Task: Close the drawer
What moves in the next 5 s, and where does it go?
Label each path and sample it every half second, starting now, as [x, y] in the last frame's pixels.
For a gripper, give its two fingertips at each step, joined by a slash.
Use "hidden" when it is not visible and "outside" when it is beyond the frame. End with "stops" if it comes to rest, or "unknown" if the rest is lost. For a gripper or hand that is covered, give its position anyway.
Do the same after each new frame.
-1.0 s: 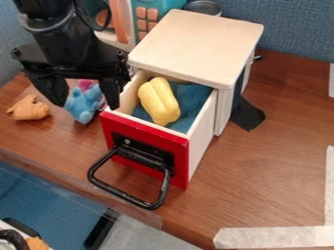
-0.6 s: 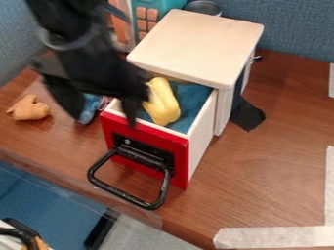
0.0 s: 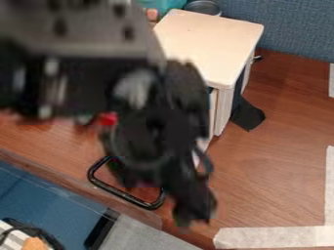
red-front drawer with black handle: [158, 130] [158, 130] [158, 130] [158, 130] [158, 130] [158, 130] [160, 126] [163, 120] [167, 115] [170, 109] [175, 102]
yellow toy pepper: hidden [159, 101] [159, 101] [159, 101] [159, 101] [160, 101] [162, 98] [165, 92] [169, 86] [172, 80] hidden
blue cloth: [173, 106] [173, 106] [173, 106] [173, 106] [173, 106] [174, 105] [175, 102] [179, 96] [182, 90] [185, 85] hidden
black robot gripper: [128, 189]/[182, 228] outside outside outside outside [98, 229]/[133, 247] [100, 213]/[137, 237] [104, 204]/[140, 226] [107, 194]/[144, 216] [111, 185]/[147, 205] [117, 174]/[152, 193]

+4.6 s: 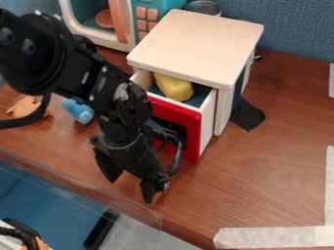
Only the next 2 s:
red-front drawer with black handle: [171, 108] [176, 100] [181, 93] [184, 89] [186, 87]
black robot gripper: [112, 183]/[148, 203] [118, 172]/[153, 191] [123, 160]/[158, 179] [126, 154]/[161, 171] [128, 150]/[162, 166]

